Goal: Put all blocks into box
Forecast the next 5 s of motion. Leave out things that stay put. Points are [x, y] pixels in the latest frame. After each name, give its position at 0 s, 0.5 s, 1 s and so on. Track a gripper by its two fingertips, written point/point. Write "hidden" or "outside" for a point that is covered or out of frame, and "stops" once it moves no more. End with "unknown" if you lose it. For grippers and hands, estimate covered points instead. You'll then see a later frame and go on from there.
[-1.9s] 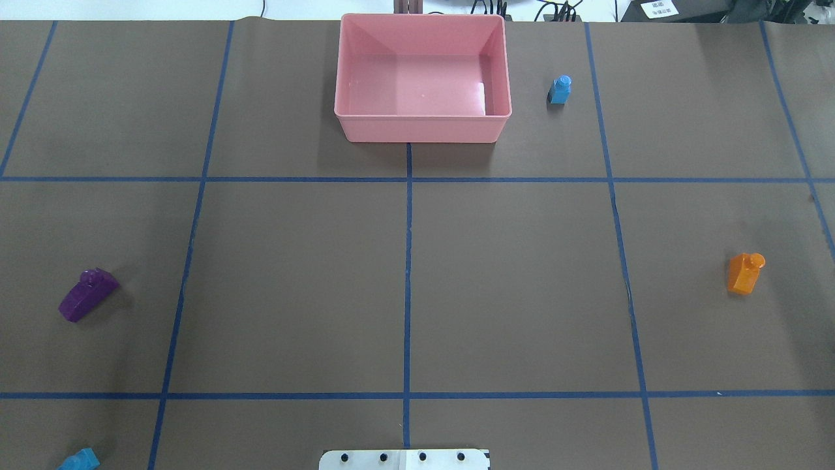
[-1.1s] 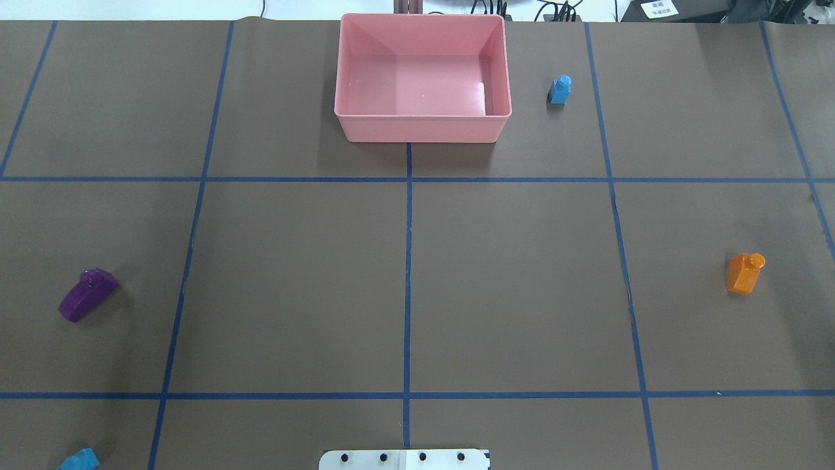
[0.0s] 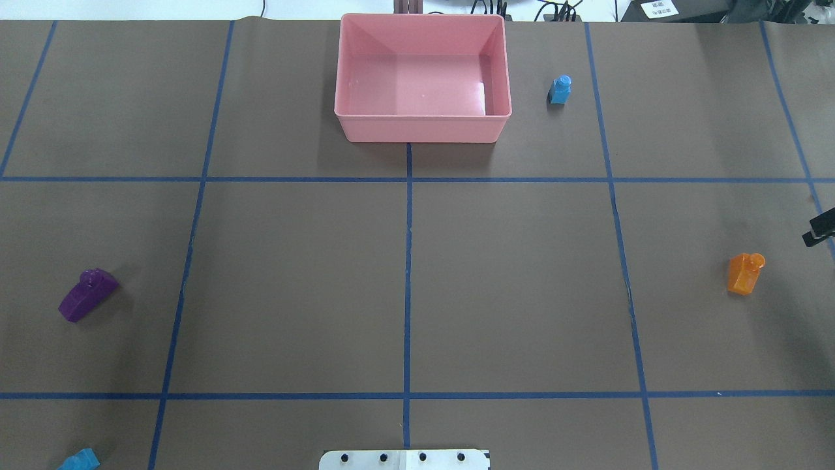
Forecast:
orange block: [745, 273] [745, 273] [745, 273] [745, 273] [739, 267] [688, 217] [637, 168] [547, 92] [488, 66] [476, 77] [478, 98]
robot's left gripper: outside outside outside outside outside outside outside/[11, 224] [42, 255]/[81, 275] [60, 260]/[92, 291] [66, 255]/[95, 290] [74, 261]/[102, 296]
robot's right gripper: [810, 242]/outside [750, 244]/[798, 249] [733, 254]/[782, 260] [726, 261]/[773, 267] [724, 267]/[760, 273] [703, 245]/[721, 249] [622, 161]/[640, 165] [532, 87]/[550, 91] [478, 59]/[495, 63] [454, 70]/[470, 74] [445, 68]/[476, 76]

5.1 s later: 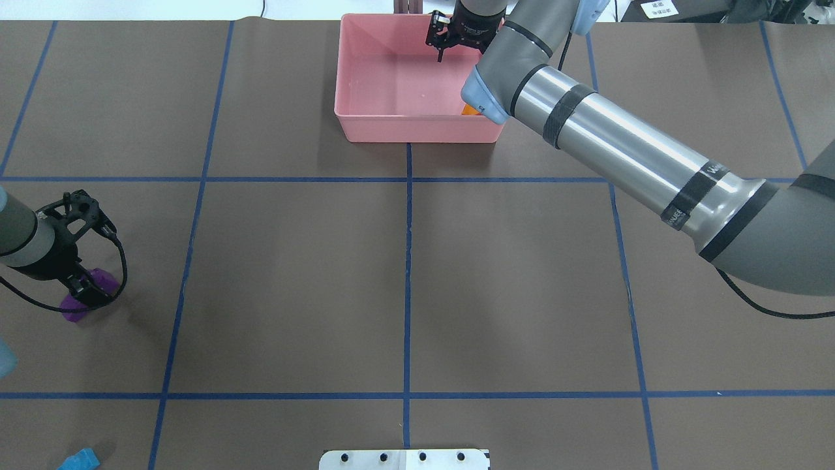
purple block: [87, 295] [87, 295] [108, 263] [174, 200] [254, 139] [301, 101] [360, 72] [371, 88] stops
small blue block: hidden [560, 90] [560, 90] [560, 90] [560, 90] [560, 90] [561, 75] [549, 56] [510, 63] [470, 70] [441, 77]
robot's left gripper: [75, 263]/[103, 297] [83, 273]/[101, 296] [105, 255]/[117, 267] [170, 181]/[187, 189] [246, 122]/[265, 125] [325, 68]/[343, 68] [353, 38]/[372, 37] [342, 26]/[391, 24] [277, 70]/[330, 73] [140, 196]/[191, 212] [50, 331]/[98, 360]
robot's right gripper: [443, 61]/[482, 71] [471, 34]/[516, 46] [513, 43]/[557, 52] [546, 64]/[589, 68] [545, 82]/[587, 84] [542, 91]/[582, 93] [550, 90]/[565, 91] [543, 29]/[560, 31] [472, 18]/[489, 23] [440, 66]/[456, 71] [432, 69]/[453, 75]

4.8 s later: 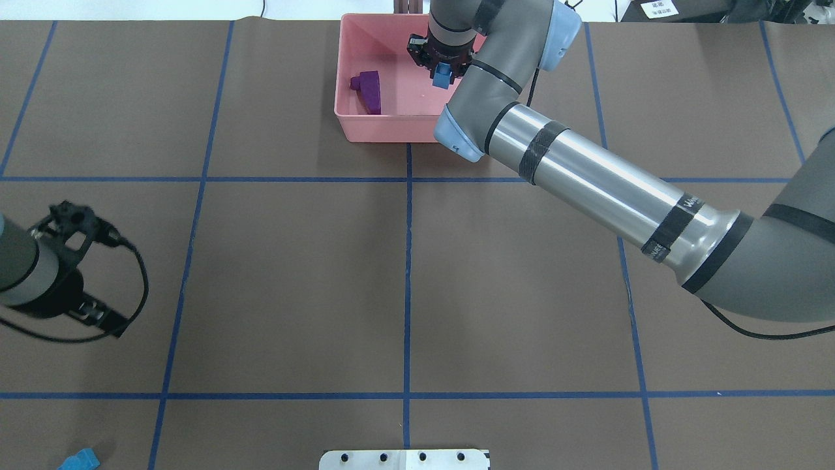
small blue block: [442, 74] [439, 83] [435, 92] [432, 99] stops
long blue block: [76, 465] [76, 465] [76, 465] [76, 465] [76, 465] [80, 461] [87, 453] [158, 335] [252, 193] [326, 96] [367, 29]
robot's left gripper: [74, 296]/[123, 321] [26, 392]/[68, 429] [24, 453]/outside [30, 463]/outside [38, 466]/outside outside [85, 438]/[98, 452] [169, 305]/[186, 313] [244, 187]/[263, 190] [324, 81]/[343, 80] [355, 25]/[373, 20]
robot's right gripper: [435, 75]/[451, 80] [428, 27]/[473, 43] outside/[511, 5] outside/[601, 4] [618, 25]/[664, 43] [635, 38]/[682, 56] [712, 110]/[759, 123] [822, 203]/outside outside outside outside

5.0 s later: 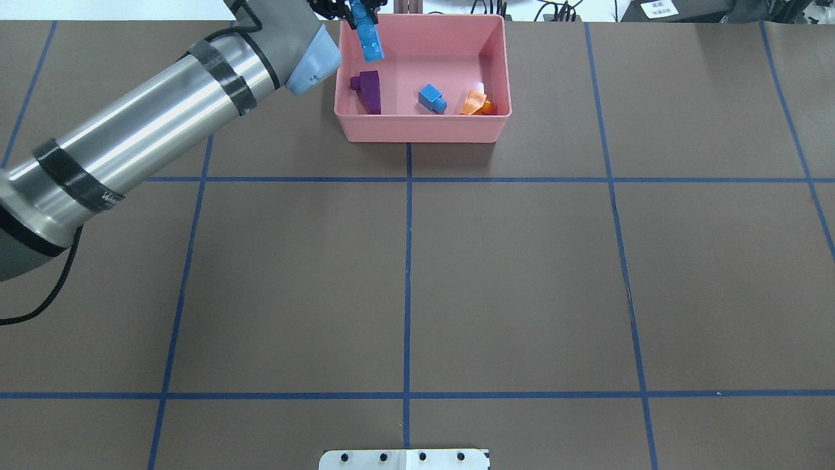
long blue block: [367, 29] [380, 46] [388, 70] stops
green block: hidden hidden hidden hidden hidden hidden hidden [818, 143] [700, 85] [526, 53] [465, 65]
robot's left gripper: [355, 26]/[373, 22] [362, 9]/[380, 5] [358, 7]/outside [357, 3]/outside [359, 1]/outside [358, 2]/outside [342, 6]/[393, 1] outside/[301, 2] outside outside outside
robot's right gripper: outside outside outside outside outside outside outside [821, 139]/outside [644, 57]/[662, 60] [509, 41]/[527, 45] [452, 49]/[470, 53]

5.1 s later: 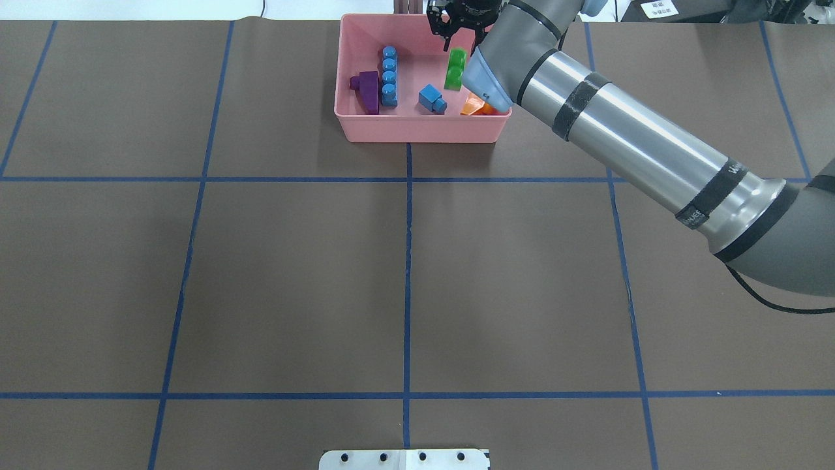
green block: [455, 69] [452, 85] [449, 99] stops
robot's right gripper: [449, 49]/[470, 53] [519, 24]/[567, 40] [728, 60]/[774, 75] outside outside outside outside outside outside stops

